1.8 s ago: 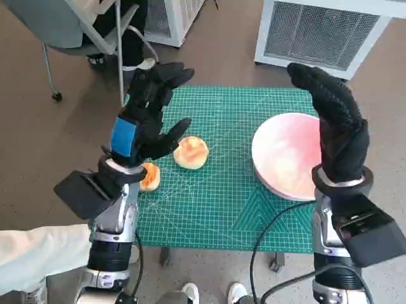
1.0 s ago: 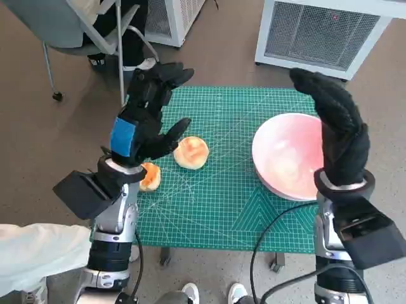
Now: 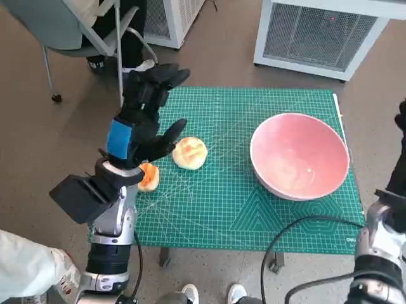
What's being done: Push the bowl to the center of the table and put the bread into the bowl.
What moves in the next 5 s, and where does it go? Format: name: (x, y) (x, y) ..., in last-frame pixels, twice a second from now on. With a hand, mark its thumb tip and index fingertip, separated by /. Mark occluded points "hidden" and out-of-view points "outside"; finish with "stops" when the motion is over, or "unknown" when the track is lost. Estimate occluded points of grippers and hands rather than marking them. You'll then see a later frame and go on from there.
pink bowl: (301, 157) (301, 157) (301, 157) (291, 153) (272, 150) (254, 150) (248, 151) stops
left robot hand: (185, 121)/(188, 72) (180, 120)/(184, 72) (176, 120)/(180, 72) (171, 120)/(174, 73) (164, 121)/(167, 76) (155, 122)/(158, 75) (132, 135)/(136, 83) (113, 158)/(123, 103) (113, 175)/(132, 126) (122, 189)/(147, 148) (129, 189)/(153, 152)
right robot hand: (405, 146)/(403, 105) (395, 142)/(382, 116) (384, 138)/(361, 127) (364, 132)/(339, 128) (340, 122)/(316, 120) (322, 114)/(298, 113) (332, 94)/(299, 90) (351, 92)/(291, 60) (360, 110)/(281, 54) (366, 129)/(278, 63) (364, 130)/(278, 65)

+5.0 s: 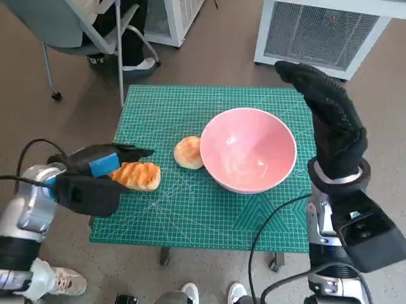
oblong striped bread: (134, 175) (134, 175) (133, 174) (135, 144) (162, 106) (213, 118) (245, 134) (248, 156) (251, 155) (243, 163) (241, 165)
left robot hand: (129, 189)/(153, 152) (132, 189)/(153, 158) (132, 187)/(152, 161) (134, 160)/(153, 126) (161, 126)/(181, 84) (207, 136)/(235, 102) (237, 151)/(268, 123) (237, 159)/(274, 123) (234, 136)/(255, 75) (213, 117)/(215, 43) (193, 124)/(197, 48)
right robot hand: (364, 130)/(278, 65) (363, 129)/(279, 65) (362, 131)/(280, 67) (363, 134)/(280, 70) (364, 137)/(281, 71) (368, 140)/(283, 73) (376, 144)/(289, 73) (379, 147)/(295, 75) (382, 146)/(299, 73) (379, 145)/(296, 74) (373, 146)/(292, 76)

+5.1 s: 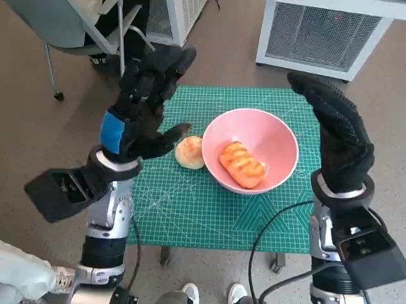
round bread bun: (191, 153) (191, 153) (191, 153) (191, 153) (191, 153) (191, 153) (192, 153) (187, 137) (182, 100) (205, 87) (233, 126)
left robot hand: (190, 126)/(194, 51) (179, 133)/(187, 69) (178, 138)/(190, 84) (182, 148)/(197, 102) (185, 160)/(202, 123) (187, 165)/(201, 132) (189, 167)/(204, 132) (184, 153)/(198, 118) (181, 119)/(190, 79) (200, 109)/(213, 63) (221, 143)/(247, 100)
right robot hand: (372, 146)/(291, 76) (377, 145)/(294, 76) (380, 144)/(295, 75) (381, 145)/(297, 76) (382, 147)/(300, 77) (384, 148)/(301, 78) (383, 149)/(301, 78) (382, 150)/(300, 79) (382, 149)/(300, 79) (379, 147)/(299, 78) (378, 146)/(298, 78)

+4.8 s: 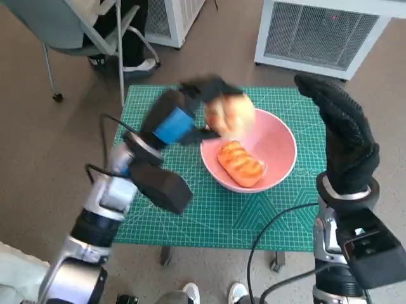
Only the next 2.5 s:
round bread bun: (230, 115) (238, 142) (246, 169) (240, 172) stops
left robot hand: (218, 134)/(241, 92) (226, 155)/(257, 112) (233, 176)/(273, 133) (234, 148)/(247, 77) (222, 121)/(215, 32) (211, 123)/(211, 32)
right robot hand: (377, 146)/(298, 78) (379, 148)/(298, 78) (381, 149)/(299, 78) (386, 148)/(302, 76) (387, 144)/(301, 71) (386, 143)/(298, 66)

